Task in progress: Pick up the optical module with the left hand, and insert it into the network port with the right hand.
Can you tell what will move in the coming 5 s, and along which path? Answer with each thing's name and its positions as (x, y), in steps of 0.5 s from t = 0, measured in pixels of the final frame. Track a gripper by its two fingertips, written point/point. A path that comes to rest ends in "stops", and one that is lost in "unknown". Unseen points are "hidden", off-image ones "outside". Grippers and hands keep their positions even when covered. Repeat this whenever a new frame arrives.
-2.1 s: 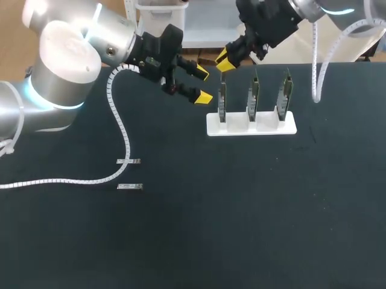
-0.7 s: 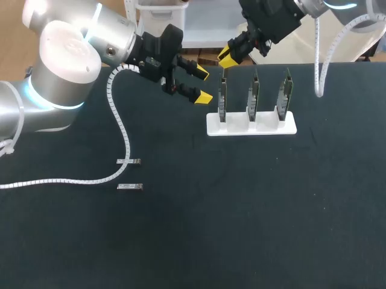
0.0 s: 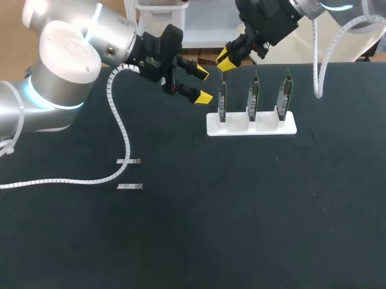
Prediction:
silver optical module: (224, 70) (224, 71) (224, 71) (224, 71) (224, 75) (223, 79) (223, 83) stops
robot's right gripper: (220, 67)/(219, 63) (220, 66)/(219, 63) (219, 65)/(219, 61) (220, 66)/(219, 63) (221, 69)/(220, 65) (221, 70)/(220, 66) (226, 72)/(223, 51) (243, 71)/(238, 52) (243, 66)/(239, 54) (236, 59)/(236, 59) (227, 63)/(227, 62)

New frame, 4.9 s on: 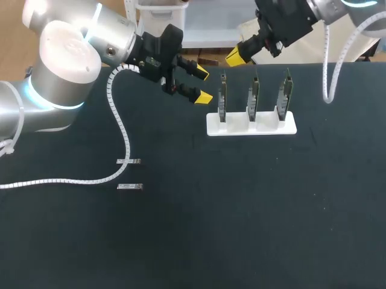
robot's right gripper: (229, 62)/(229, 61) (224, 66)/(224, 66) (220, 69)/(220, 69) (220, 71)/(220, 71) (221, 72)/(221, 72) (221, 73)/(221, 72) (220, 73)/(220, 72) (221, 73)/(221, 73) (220, 72)/(220, 72) (227, 57)/(227, 56) (264, 55)/(264, 55)

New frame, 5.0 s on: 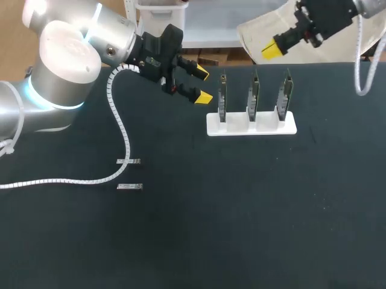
robot's left gripper: (206, 77)/(209, 99) (206, 77)/(209, 99) (206, 77)/(209, 99) (206, 77)/(209, 99) (206, 77)/(209, 99) (206, 77)/(209, 99) (206, 77)/(209, 98) (182, 79)/(181, 106) (149, 98)/(150, 124) (147, 98)/(148, 125) (135, 124)/(137, 151)
robot's right gripper: (264, 55)/(264, 55) (277, 62)/(277, 62) (276, 68)/(276, 68) (275, 71)/(275, 71) (273, 72)/(272, 71) (276, 79)/(269, 64) stops

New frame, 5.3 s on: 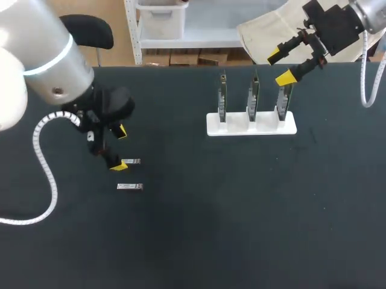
robot's left gripper: (123, 137)/(123, 166) (121, 140)/(117, 171) (126, 144)/(122, 173) (121, 148)/(119, 178) (118, 148)/(117, 177) (119, 148)/(119, 176) (120, 151)/(121, 179) (122, 150)/(122, 178) (122, 152)/(122, 179) (123, 152)/(122, 179) (123, 154)/(124, 176)

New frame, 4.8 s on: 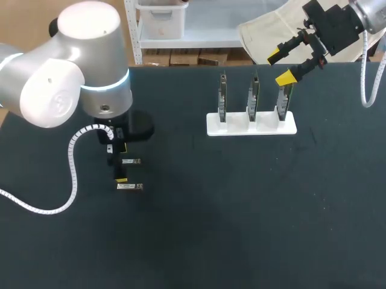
silver optical module: (128, 161) (133, 155) (138, 148) (141, 136) (144, 120) (146, 103) (167, 78) (193, 51) (195, 51) (209, 38) (241, 37)
robot's left gripper: (122, 152)/(122, 179) (125, 160)/(125, 171) (128, 161)/(128, 164) (142, 122)/(142, 125) (132, 114)/(133, 118) (135, 110)/(136, 114) (170, 64)/(171, 68) (192, 53)/(193, 57) (191, 55)/(192, 59) (208, 40)/(209, 44) (245, 38)/(246, 42)

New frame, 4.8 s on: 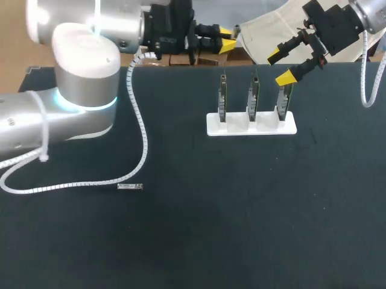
silver optical module: (233, 37) (252, 38) (252, 44) (255, 50) (258, 55) (260, 57) (260, 59) (259, 61) stops
robot's left gripper: (234, 38)/(235, 42) (252, 40)/(253, 44) (252, 46)/(253, 50) (256, 53)/(257, 56) (258, 58)/(259, 61) (261, 60)/(261, 63) (260, 62)/(261, 65) (260, 64)/(260, 66) stops

